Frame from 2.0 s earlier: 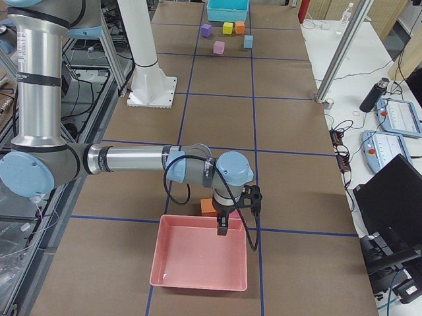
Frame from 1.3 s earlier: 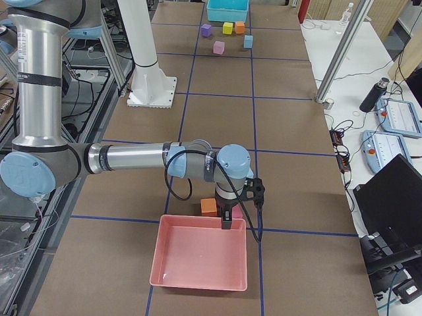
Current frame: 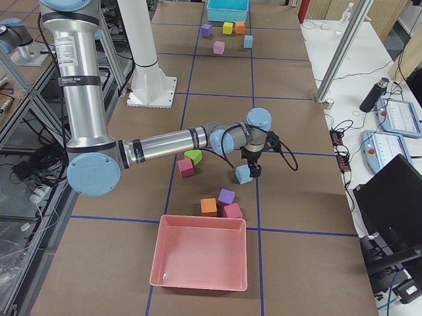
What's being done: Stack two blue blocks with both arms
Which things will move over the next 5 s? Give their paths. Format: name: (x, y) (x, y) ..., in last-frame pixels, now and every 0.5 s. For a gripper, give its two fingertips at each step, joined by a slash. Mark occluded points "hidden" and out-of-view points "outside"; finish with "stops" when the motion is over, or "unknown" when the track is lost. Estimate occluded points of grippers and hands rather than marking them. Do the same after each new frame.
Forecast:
light blue block: (244, 174) (244, 174) (244, 174) (244, 173) (245, 171) (247, 143) (247, 119) (239, 108) (231, 97) (226, 90) (226, 91)
robot's right gripper: (244, 159)/(252, 176) (245, 160)/(251, 176) (242, 163)/(248, 178) (238, 167)/(244, 181) (239, 167)/(244, 177) (247, 144)/(251, 153) (242, 109)/(243, 117) (231, 87)/(230, 94) (224, 88)/(223, 94) stops

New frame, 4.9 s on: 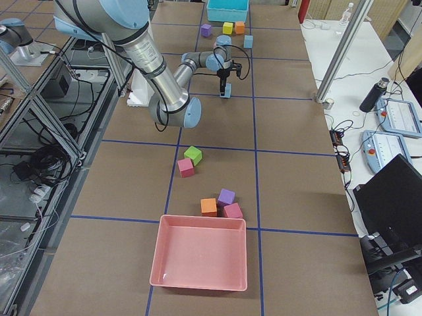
robot's left gripper: outside outside outside outside outside (250, 10)/(247, 15) (247, 21)/(244, 27) (246, 29)/(245, 35) (247, 34)/(246, 40) (247, 39)/(246, 45) (246, 42)/(245, 48)
robot's right gripper: (223, 90)/(223, 96) (226, 78)/(225, 88) (241, 62)/(240, 73) (257, 80)/(259, 94) (254, 128)/(259, 145) (223, 189)/(229, 211) (208, 207)/(212, 230) stops

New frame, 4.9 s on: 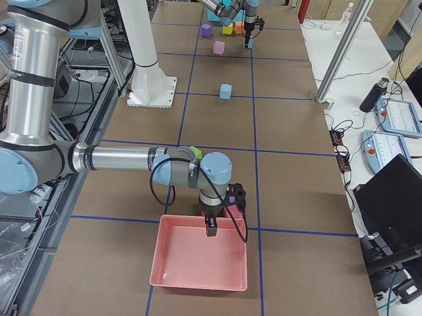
light blue block: (248, 41) (249, 42) (243, 53) (237, 64) (233, 72) (230, 78) (229, 80) (228, 81) stops
robot's left gripper: (246, 41)/(245, 47) (247, 43)/(245, 47) (245, 45)/(244, 49) (231, 67)/(231, 72) (230, 75)/(230, 80) (229, 78)/(229, 84) (228, 79)/(227, 85) (227, 80)/(226, 85) (225, 81)/(224, 87) stops

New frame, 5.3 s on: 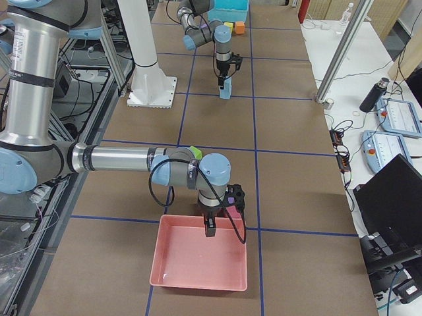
robot's left gripper: (225, 81)/(222, 89) (228, 73)/(225, 82) (234, 48)/(230, 57) (244, 18)/(240, 25) outside/(238, 6) outside outside outside stops

